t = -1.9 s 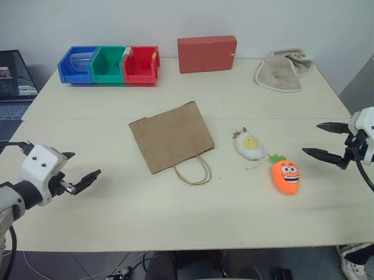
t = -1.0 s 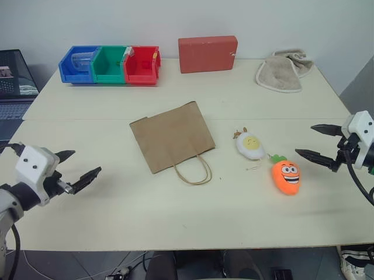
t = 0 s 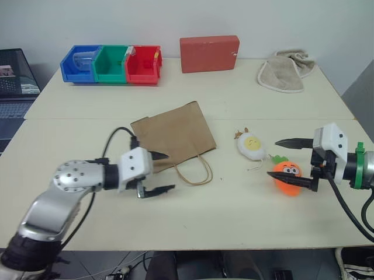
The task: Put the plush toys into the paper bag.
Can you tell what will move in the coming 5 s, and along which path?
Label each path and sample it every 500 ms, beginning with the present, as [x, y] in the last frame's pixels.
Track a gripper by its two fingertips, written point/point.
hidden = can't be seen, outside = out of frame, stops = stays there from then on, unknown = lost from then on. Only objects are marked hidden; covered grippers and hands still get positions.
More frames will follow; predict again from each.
brown paper bag: [173, 138] [173, 138] [175, 139] [174, 137] [175, 136] [177, 134] [176, 127] stops
left gripper: [169, 156]/[175, 186] [195, 166]/[198, 188] [196, 178]/[196, 180] [193, 153]/[193, 156] [194, 142]/[194, 145] [195, 127]/[195, 129] [183, 78]/[183, 81] [189, 98]/[189, 101] [196, 114]/[196, 116] [198, 116]/[198, 118] [195, 114]/[195, 116]
right gripper: [275, 143]/[267, 173] [263, 150]/[254, 181] [259, 152]/[251, 183] [231, 164]/[227, 175] [199, 154]/[198, 158] [189, 151]/[188, 153] [188, 149]/[188, 151] [189, 142]/[188, 145] [221, 137]/[214, 154] [250, 142]/[242, 161] [254, 150]/[252, 159]

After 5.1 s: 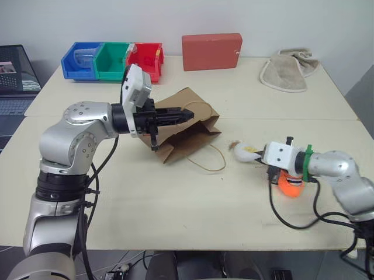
fried egg plush toy: [246, 152] [200, 138] [187, 137] [183, 139] [183, 138] [183, 139] [182, 139] [181, 139] stops
orange carrot plush toy: [290, 177] [290, 177] [290, 177] [290, 177] [290, 177] [290, 177] [283, 167] [254, 150] [223, 138] [192, 127] [194, 128]
left gripper: [194, 114]/[194, 116] [196, 112]/[196, 114] [198, 109]/[198, 111] [202, 109]/[202, 111] [205, 113]/[205, 115] [204, 114]/[204, 117] [202, 113]/[202, 115] [199, 111]/[199, 113] [198, 109]/[198, 112] [197, 108]/[197, 110] [197, 104]/[197, 107]
right gripper: [254, 152]/[253, 159] [207, 136]/[207, 144] [187, 135]/[183, 142] [198, 130]/[187, 149] [249, 136]/[241, 164] [290, 160]/[282, 186] [287, 163]/[285, 172] [257, 148]/[256, 153] [225, 136]/[223, 142] [192, 123]/[191, 130] [214, 131]/[209, 151]

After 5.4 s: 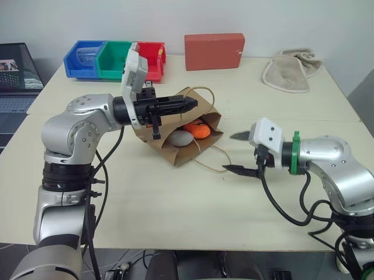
brown paper bag: [179, 127] [175, 127] [185, 128] [206, 129] [209, 127] [210, 127] [212, 127] [213, 127] [217, 128] [226, 136] [234, 145]
fried egg plush toy: [179, 138] [177, 139] [185, 139] [199, 140] hidden hidden hidden hidden hidden hidden hidden
orange carrot plush toy: [196, 128] [192, 129] [203, 129] [221, 128] [222, 123] [222, 121] [224, 121] [225, 121] [227, 121] hidden hidden
left gripper: [198, 101]/[198, 104] [197, 103]/[197, 105] [193, 95]/[193, 97] [194, 86]/[194, 89] [201, 81]/[201, 84] [172, 86]/[181, 103] [172, 113]/[186, 135] [178, 121]/[193, 142] [191, 123]/[209, 141] [199, 130]/[209, 141] [206, 138]/[209, 142]
right gripper: [230, 136]/[222, 166] [225, 146]/[218, 160] [234, 148]/[231, 153] [255, 135]/[254, 138] [252, 111]/[251, 115] [280, 84]/[270, 101] [278, 104]/[269, 132] [262, 137]/[260, 172] [257, 136]/[253, 173] [274, 136]/[266, 171] [291, 136]/[278, 170]

